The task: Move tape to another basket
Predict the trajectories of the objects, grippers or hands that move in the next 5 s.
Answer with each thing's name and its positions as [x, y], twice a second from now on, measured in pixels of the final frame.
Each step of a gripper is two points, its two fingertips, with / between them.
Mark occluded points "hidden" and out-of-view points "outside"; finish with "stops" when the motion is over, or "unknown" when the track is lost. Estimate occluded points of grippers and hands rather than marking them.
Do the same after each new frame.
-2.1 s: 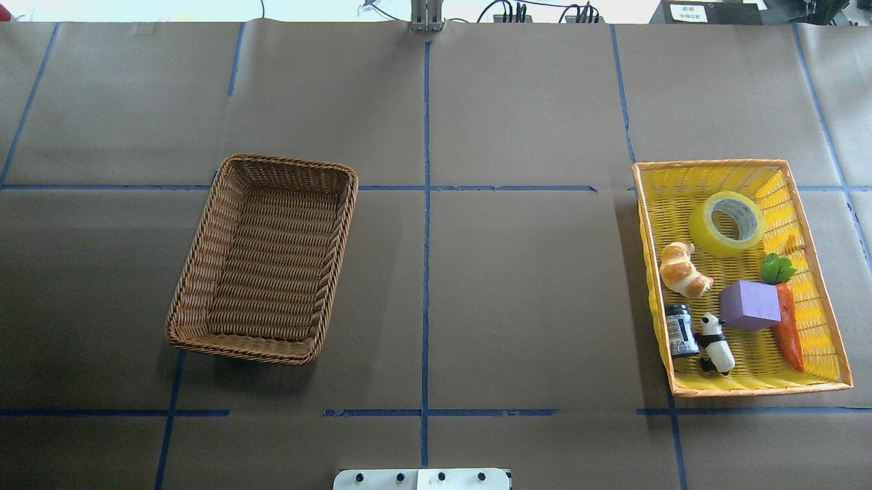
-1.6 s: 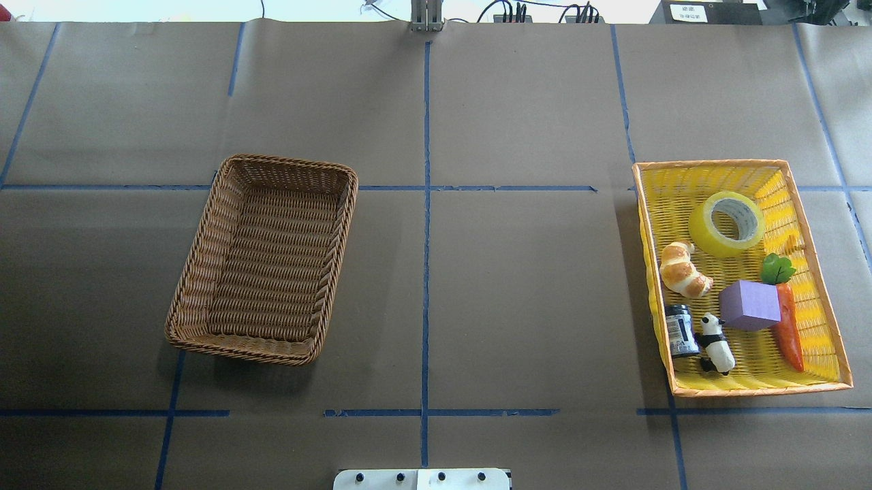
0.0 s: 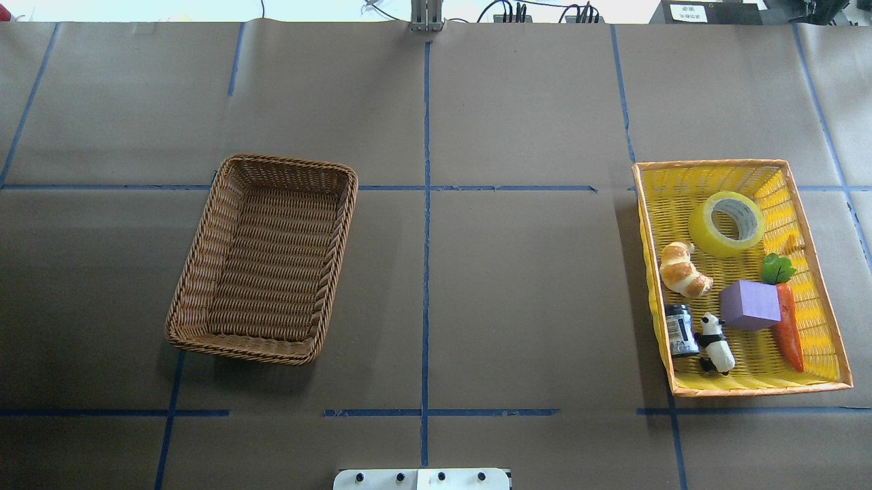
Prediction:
yellow tape roll: [726, 223] [726, 223] [726, 223] [726, 223] [726, 223] [726, 223] [726, 223] [727, 225] [729, 220] [723, 184] [702, 149]
robot's right gripper: outside [859, 155]/outside [776, 181]/[826, 179] [742, 205]/[791, 201] [733, 222]/[781, 217] [733, 228]/[781, 224] [728, 231]/[774, 226] [737, 232]/[758, 230] [742, 224]/[753, 223] [753, 185]/[764, 184] [715, 156]/[724, 157]

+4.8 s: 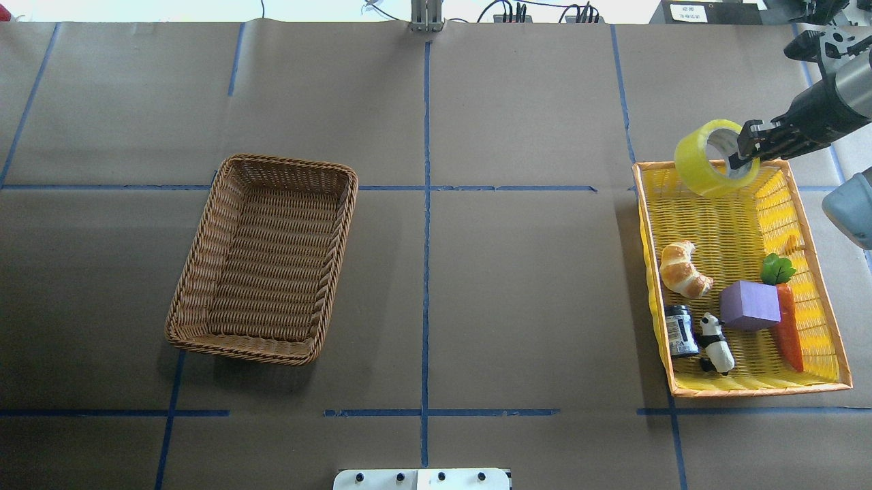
yellow tape roll: [717, 158] [672, 139] [616, 165] [586, 187] [560, 205] [533, 223] [516, 237] [497, 257] [469, 297] [447, 325] [427, 344]
robot's left gripper: outside outside outside [69, 212]/[107, 186] [120, 234]/[143, 199] [163, 236]/[170, 188] [226, 258]/[215, 204] [285, 269]/[270, 213] [343, 300]/[328, 242] [384, 325]/[371, 266] [394, 330]/[381, 270]
robot's right gripper: [730, 164]/[740, 165] [684, 150]/[693, 153] [628, 178]/[637, 183] [597, 202]/[604, 207] [567, 221]/[573, 227] [537, 239]/[542, 246] [521, 253]/[523, 261] [495, 275]/[498, 282] [470, 314]/[473, 321] [449, 342]/[452, 349] [434, 359]/[437, 366]

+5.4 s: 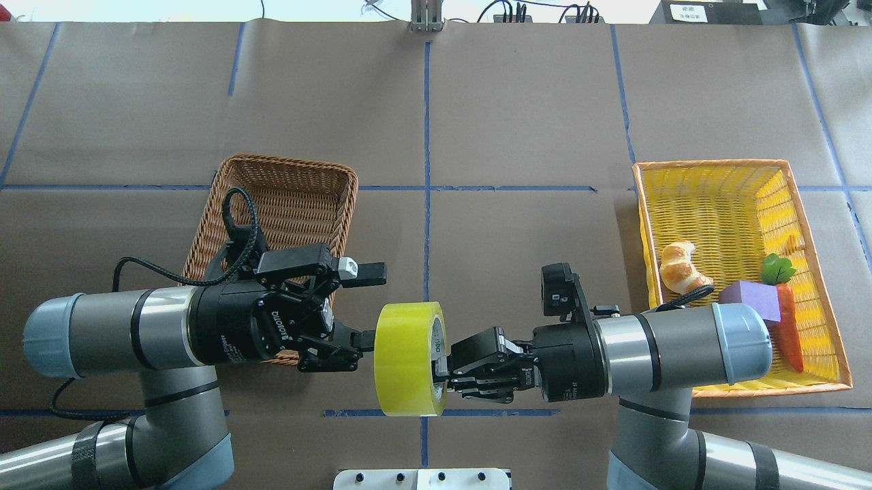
yellow tape roll: [410, 358] [402, 363] [402, 362] [402, 359] [402, 354] [401, 353] [400, 353] [398, 352] [391, 345] [360, 300] [326, 259]
robot's left gripper: [401, 336]/[388, 276] [406, 338]/[394, 277] [408, 339]/[396, 279] [412, 346]/[401, 287] [416, 342]/[408, 293] [418, 338]/[412, 301] [418, 332]/[415, 308] [416, 327]/[414, 314] [412, 323]/[409, 310] [373, 274]/[371, 261] [342, 229]/[344, 218]
robot's right gripper: [414, 372]/[418, 379] [405, 377]/[409, 384] [405, 376]/[409, 383] [405, 372]/[409, 379] [406, 368]/[409, 375] [404, 362]/[407, 369] [404, 351]/[413, 373] [409, 343]/[421, 377] [411, 344]/[423, 378] [444, 302]/[455, 337] [510, 203]/[533, 236]

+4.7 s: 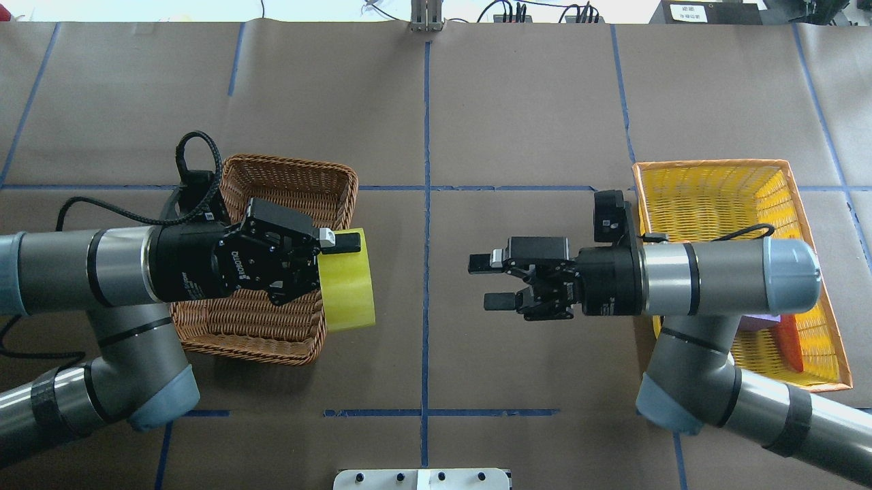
yellow tape roll: [346, 279] [313, 247] [287, 236] [268, 240] stops
robot's left gripper: [362, 256]/[361, 244] [333, 220]/[337, 211] [314, 224]/[323, 219] [295, 238]/[306, 237] [296, 247]/[306, 249] [280, 239]/[298, 243] [234, 220]/[284, 234] [162, 176]/[216, 194] [14, 146]/[67, 163] outside outside
robot's right gripper: [469, 265]/[483, 299] [533, 177]/[562, 207] [590, 146]/[629, 162] [656, 153]/[700, 154] [743, 177]/[788, 167] [834, 177]/outside outside outside outside outside outside

